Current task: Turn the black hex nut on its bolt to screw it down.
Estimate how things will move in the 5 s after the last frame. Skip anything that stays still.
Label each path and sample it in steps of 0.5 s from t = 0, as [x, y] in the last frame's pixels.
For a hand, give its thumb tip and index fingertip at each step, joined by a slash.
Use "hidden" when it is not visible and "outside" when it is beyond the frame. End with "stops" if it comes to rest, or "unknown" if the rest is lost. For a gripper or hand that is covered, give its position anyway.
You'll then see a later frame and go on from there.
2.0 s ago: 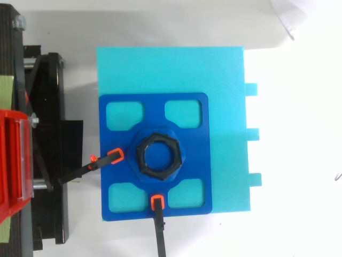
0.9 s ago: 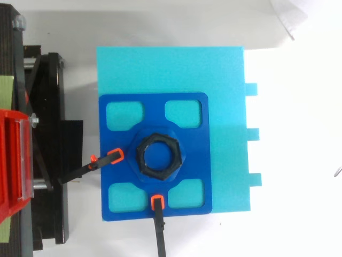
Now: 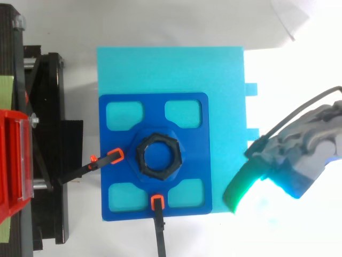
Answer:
five-fingered robot hand: [337, 256]/[247, 217] [262, 256]/[159, 245] [246, 256]/[137, 251] [187, 256]/[107, 235] [184, 256]/[99, 253] [173, 256]/[99, 239] [164, 256]/[105, 228] [163, 256]/[111, 226] [159, 256]/[111, 211] [155, 256]/[109, 204] [150, 256]/[106, 203]

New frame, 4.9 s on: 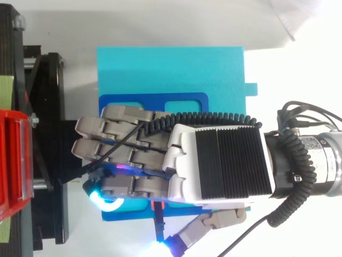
five-fingered robot hand: [150, 256]/[105, 202] [151, 256]/[111, 207] [152, 256]/[116, 199] [152, 255]/[116, 196] [152, 252]/[116, 192] [152, 245]/[116, 185] [154, 235]/[119, 174] [158, 220]/[121, 160] [163, 203]/[124, 145] [163, 226]/[110, 164] [159, 252]/[102, 201]

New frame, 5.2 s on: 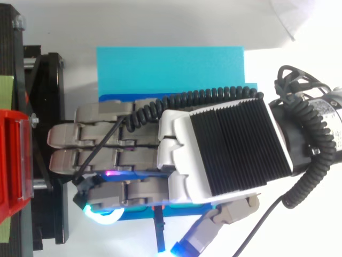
five-fingered robot hand: [158, 256]/[104, 215] [157, 256]/[109, 211] [156, 256]/[114, 207] [158, 253]/[116, 196] [160, 244]/[119, 186] [160, 239]/[121, 180] [161, 235]/[122, 177] [165, 224]/[123, 169] [169, 209]/[126, 157] [172, 201]/[128, 152] [172, 223]/[126, 176]

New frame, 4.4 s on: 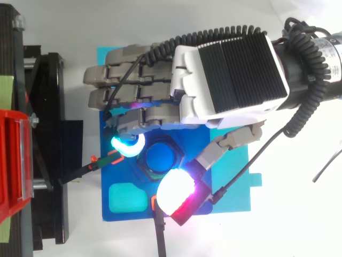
five-fingered robot hand: [172, 197]/[129, 147] [172, 218]/[127, 171] [172, 240]/[125, 195] [172, 256]/[123, 213] [172, 253]/[125, 206] [172, 249]/[128, 200] [172, 242]/[129, 191] [175, 224]/[128, 174] [177, 205]/[128, 157] [179, 197]/[129, 150] [179, 209]/[125, 160]

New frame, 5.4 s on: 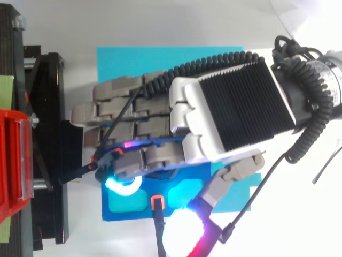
five-fingered robot hand: [180, 238]/[124, 186] [177, 256]/[126, 211] [177, 252]/[128, 205] [177, 248]/[131, 200] [177, 240]/[132, 190] [177, 221]/[128, 173] [179, 206]/[128, 160] [181, 199]/[130, 154] [182, 201]/[130, 154] [182, 229]/[129, 177] [180, 243]/[125, 193]

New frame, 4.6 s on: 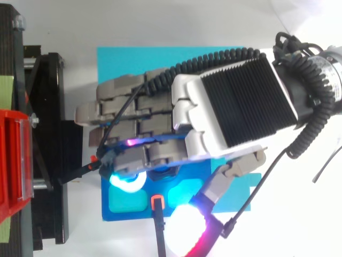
five-fingered robot hand: [182, 236]/[128, 183] [179, 245]/[124, 196] [176, 253]/[121, 209] [173, 256]/[119, 213] [172, 256]/[118, 211] [170, 256]/[117, 210] [168, 256]/[116, 209] [163, 253]/[115, 202] [159, 249]/[113, 195] [158, 246]/[114, 192] [160, 245]/[117, 192]

